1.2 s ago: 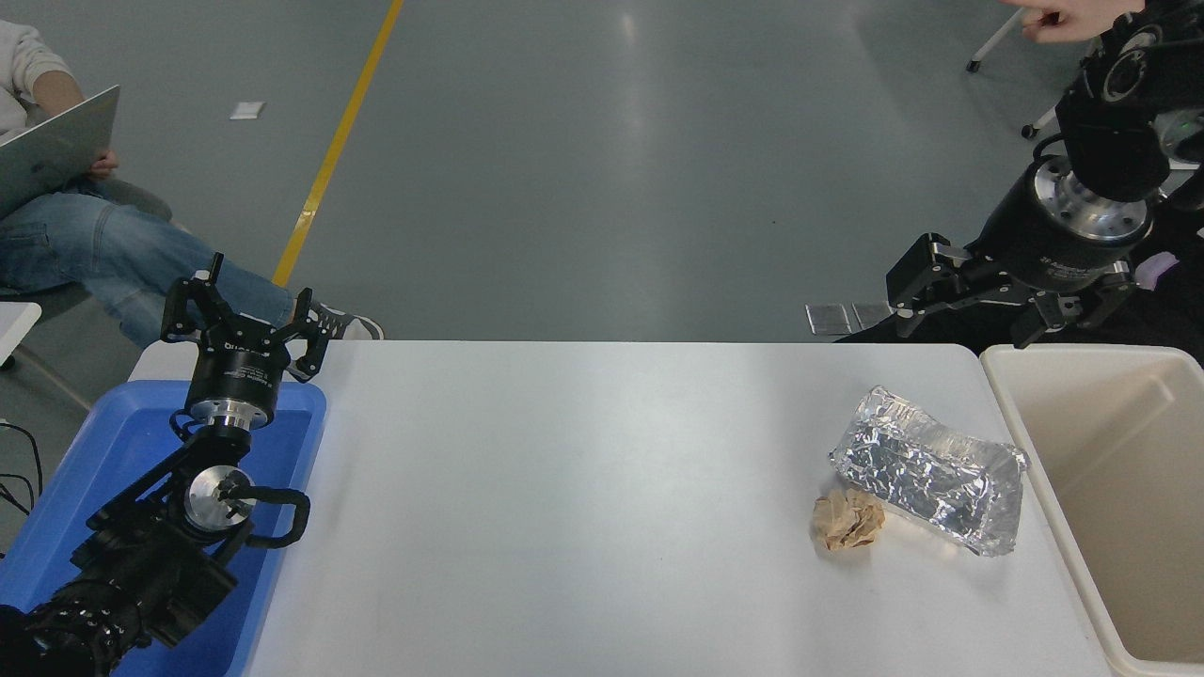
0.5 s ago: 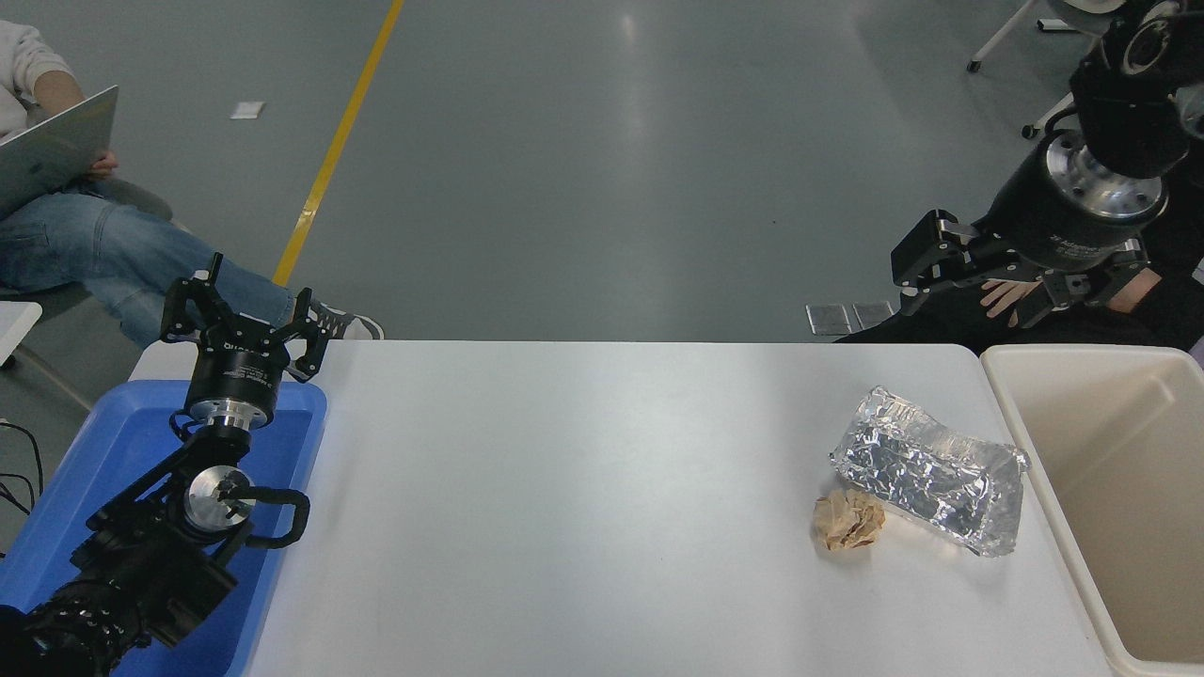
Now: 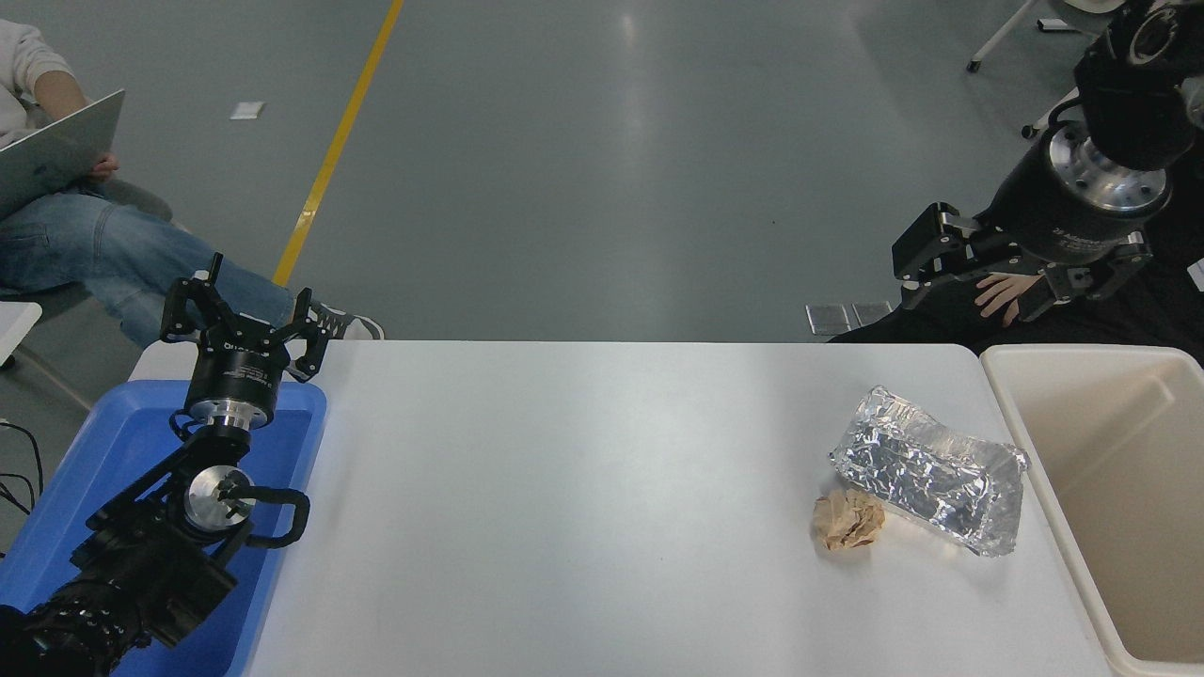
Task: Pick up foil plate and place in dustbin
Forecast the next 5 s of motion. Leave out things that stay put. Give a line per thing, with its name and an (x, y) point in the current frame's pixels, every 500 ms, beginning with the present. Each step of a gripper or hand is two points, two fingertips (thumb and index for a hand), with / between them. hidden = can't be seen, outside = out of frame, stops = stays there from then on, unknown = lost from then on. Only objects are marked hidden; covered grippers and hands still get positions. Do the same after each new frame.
crumpled foil plate: (929, 470) (929, 470) (929, 470) (929, 470) (929, 470) (929, 470) (929, 470) (920, 466) (923, 450) (940, 430) (924, 391)
middle hand (right hand of person in black): (1016, 308)/(982, 316) (1008, 310)/(978, 310) (997, 288)/(964, 295) (1003, 297)/(988, 303) (1005, 303)/(988, 308) (1006, 301)/(990, 307) (1023, 286)/(1014, 300) (1027, 285)/(1020, 301) stops
right hand (left hand of person in black): outside outside outside outside (1033, 314)/(1001, 323) (1031, 312)/(999, 322) (1032, 299)/(1016, 306) stops
robot's right gripper: (920, 300)/(1030, 311) (930, 311)/(1040, 323) (985, 344)/(1092, 372) (1005, 410)/(1097, 448) (987, 464)/(1071, 495) (981, 489)/(1058, 520) (988, 504)/(1014, 516) (991, 518)/(991, 518) (1006, 504)/(1006, 504) (1025, 472)/(1025, 472) (1003, 441)/(1003, 441)

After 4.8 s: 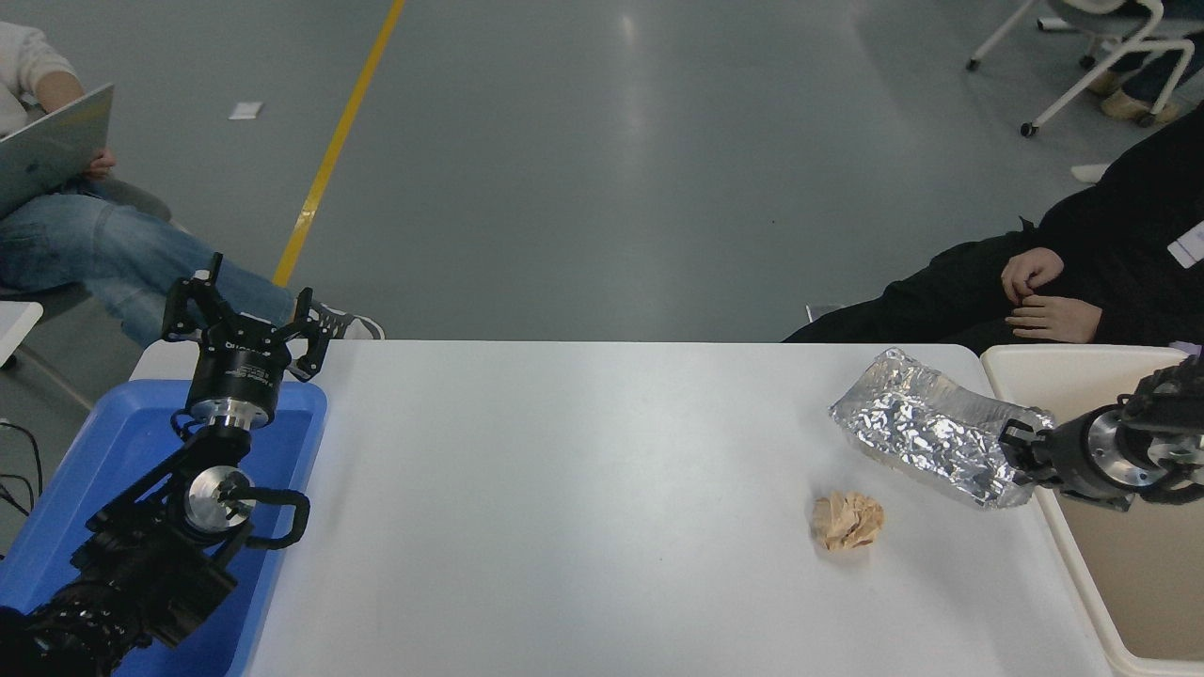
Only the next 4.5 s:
crumpled foil plate: (939, 429) (910, 335) (930, 274) (1044, 268) (1197, 308) (1202, 355) (1197, 411) (1162, 470) hidden hidden
robot's right gripper: (1006, 458)/(1006, 458) (1015, 375)/(1015, 375) (1041, 314)/(1041, 314) (1161, 328)/(1161, 328) outside outside outside outside outside outside

